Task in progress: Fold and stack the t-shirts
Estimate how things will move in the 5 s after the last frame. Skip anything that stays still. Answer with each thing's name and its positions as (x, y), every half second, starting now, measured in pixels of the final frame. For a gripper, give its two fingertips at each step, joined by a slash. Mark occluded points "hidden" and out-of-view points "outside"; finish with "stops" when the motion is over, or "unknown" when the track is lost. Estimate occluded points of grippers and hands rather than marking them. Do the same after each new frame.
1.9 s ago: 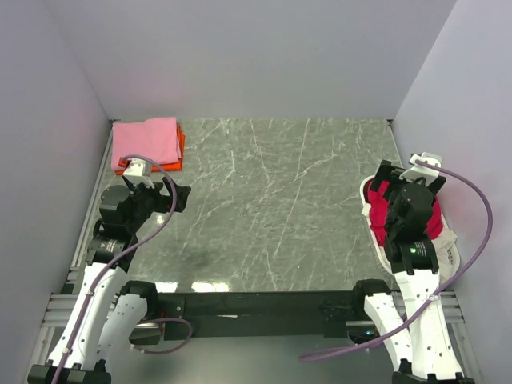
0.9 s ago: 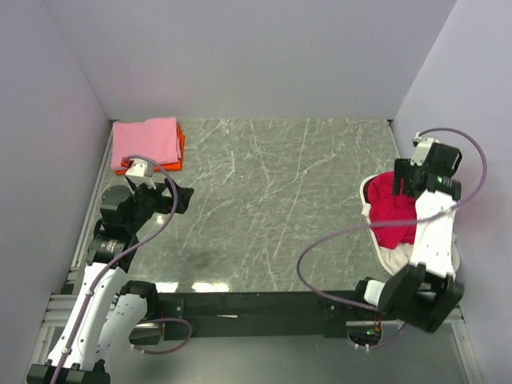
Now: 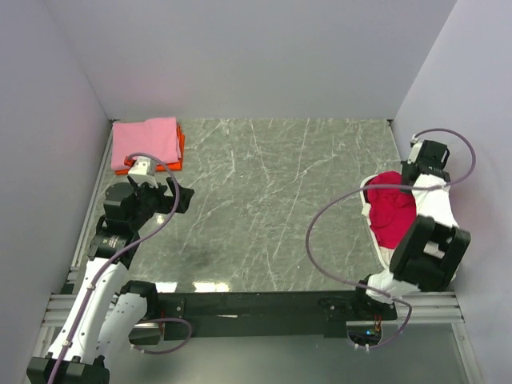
red t-shirt: (402, 211) (403, 199) (359, 176) (301, 177) (268, 195) (252, 208) (253, 214) stops
robot's left gripper: (168, 187)/(192, 190) (167, 187)/(192, 190) (167, 187)/(192, 190) (166, 186)/(191, 190) (169, 184)/(193, 190) (178, 186)/(200, 194) (207, 198)/(227, 213) (222, 211)/(235, 233) (232, 221)/(241, 241) (232, 219)/(238, 233) (234, 221)/(234, 221)
robot's right gripper: (408, 190)/(408, 190) (423, 155)/(423, 155) (377, 115)/(377, 115) (296, 131)/(296, 131) (248, 165)/(248, 165) (266, 207)/(275, 191) (292, 214)/(297, 197) (296, 214)/(302, 199) (294, 220)/(299, 210) (290, 231)/(293, 222) (285, 224)/(285, 224)

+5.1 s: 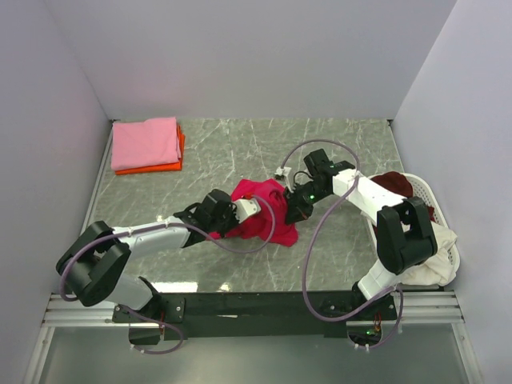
red t-shirt: (254, 213) (262, 178) (261, 146) (292, 177) (258, 216) (250, 225) (250, 225) (250, 225) (250, 225) (249, 221) (247, 218)
robot's left gripper: (234, 220)/(234, 220) (219, 156)/(219, 156) (215, 123)/(215, 123) (252, 173)/(252, 173) (192, 233)/(202, 220) (214, 200)/(233, 198) (232, 176)/(242, 178) (233, 176)/(242, 179) (233, 177)/(233, 177) (197, 169)/(197, 169) (186, 172)/(186, 172)
robot's right gripper: (286, 223)/(286, 223) (290, 137)/(290, 137) (315, 112)/(315, 112) (318, 91)/(318, 91) (221, 170)/(229, 159) (286, 169)/(294, 160) (310, 194)/(317, 187) (311, 205)/(317, 198) (311, 221)/(315, 213) (313, 227)/(316, 217) (317, 222)/(321, 212)

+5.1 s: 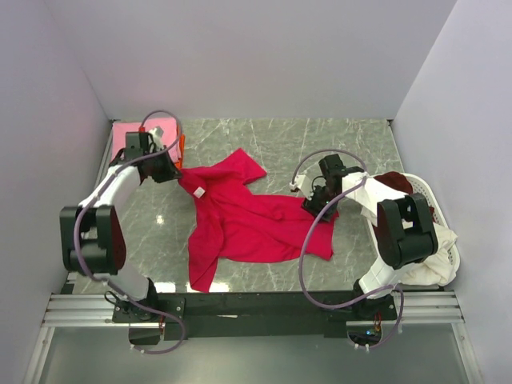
robot's left gripper: (181, 175)/(181, 175) (172, 190)/(172, 190) (167, 195)/(167, 195) (168, 210)/(168, 209) (157, 206)/(172, 193) (165, 186)/(176, 179) (176, 188)/(186, 183) (182, 179)/(182, 179) (175, 193)/(175, 193) (158, 194)/(158, 194) (145, 185)/(145, 185)
robot's right gripper: (317, 221)/(321, 212) (318, 220)/(320, 215) (318, 198)/(318, 198) (309, 138)/(314, 134) (301, 172)/(306, 166) (306, 195)/(312, 190) (320, 197)/(327, 193) (320, 198)/(326, 194) (325, 201)/(332, 197) (325, 200)/(325, 200) (333, 185)/(333, 185)

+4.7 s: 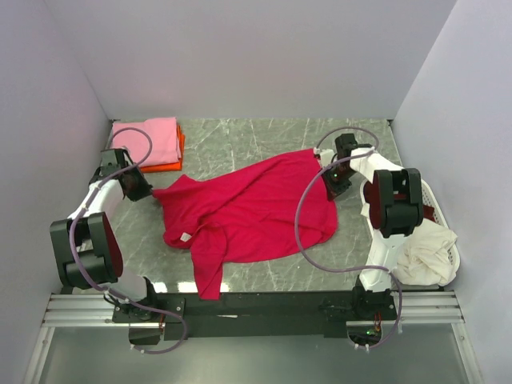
red t-shirt: (251, 214) (246, 210) (246, 210) (246, 210) (246, 210) (246, 210) (244, 210) (242, 211) (240, 212) (237, 212) (242, 216)
robot's left gripper: (152, 192)/(152, 192) (143, 184)/(144, 183) (146, 176)/(161, 168) (212, 242)/(225, 239) (227, 239)/(242, 232) (223, 240)/(233, 237) (212, 245)/(212, 245) (198, 250)/(198, 250) (186, 246)/(186, 246) (174, 250)/(174, 250) (173, 246)/(173, 246)
robot's right gripper: (329, 199)/(329, 199) (333, 172)/(333, 172) (327, 187)/(332, 179) (312, 232)/(312, 222) (308, 228)/(309, 218) (308, 230)/(310, 221) (309, 232)/(310, 223) (316, 236)/(315, 224) (316, 233)/(314, 223) (314, 213)/(314, 213) (321, 230)/(321, 230)

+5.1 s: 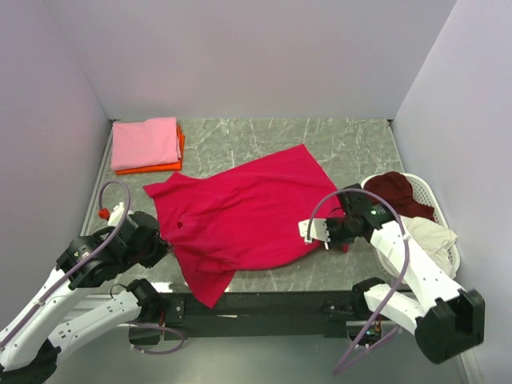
red t-shirt: (245, 218) (248, 220) (253, 224) (254, 225) (254, 225) (254, 225) (254, 228) stops
robot's left gripper: (173, 246)/(173, 246) (179, 251)/(179, 251) (182, 250)/(182, 250) (178, 252)/(178, 252) (176, 248)/(176, 248) (177, 248)/(177, 248) (181, 249)/(181, 249) (186, 260)/(186, 260) (184, 256)/(184, 256) stops
robot's right gripper: (331, 237)/(331, 237) (337, 244)/(337, 244) (301, 247)/(296, 231) (240, 301)/(230, 293) (216, 302)/(209, 296) (211, 299)/(211, 299) (227, 306)/(227, 306) (253, 324)/(246, 320) (225, 307)/(216, 300) (221, 303)/(221, 303) (231, 314)/(231, 314)

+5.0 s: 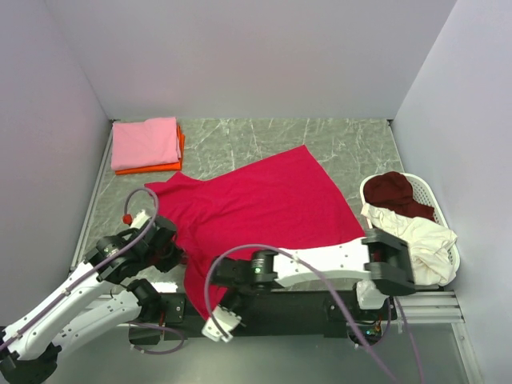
red t-shirt: (254, 230) (256, 235) (257, 238) (257, 238) (257, 238) (257, 238) (262, 239) stops
robot's left gripper: (187, 256)/(187, 256) (182, 256)/(205, 241) (170, 198)/(193, 187) (156, 198)/(167, 186) (148, 205)/(156, 193) (142, 203)/(157, 186) (141, 192)/(153, 178) (160, 190)/(169, 179) (170, 178)/(170, 178) (189, 210)/(191, 208) (173, 197)/(182, 191)
robot's right gripper: (231, 314)/(231, 314) (272, 331)/(261, 326) (271, 214)/(272, 203) (310, 169)/(317, 167) (316, 169)/(323, 168) (323, 175)/(323, 175) (340, 184)/(340, 184) stops

